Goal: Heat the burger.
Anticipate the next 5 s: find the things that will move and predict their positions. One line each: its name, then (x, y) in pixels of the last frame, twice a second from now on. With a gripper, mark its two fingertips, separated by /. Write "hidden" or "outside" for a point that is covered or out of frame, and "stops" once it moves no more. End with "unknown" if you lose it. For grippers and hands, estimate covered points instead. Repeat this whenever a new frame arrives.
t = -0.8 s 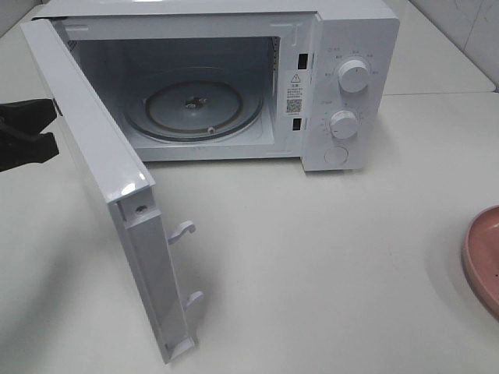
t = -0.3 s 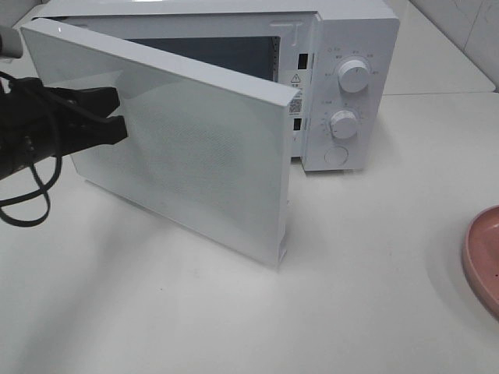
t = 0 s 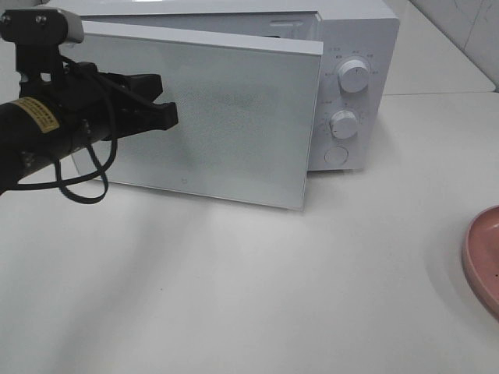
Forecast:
white microwave door: (181, 114) (180, 107) (180, 101) (179, 99) stops
black robot gripper: (161, 84)/(176, 114) (207, 72)/(234, 100) (248, 68)/(283, 93) (268, 68)/(306, 92) (263, 67)/(302, 89) (267, 84)/(298, 107) (278, 130)/(295, 157) (239, 175)/(249, 204) (83, 165)/(93, 193) (0, 160)/(9, 187) outside

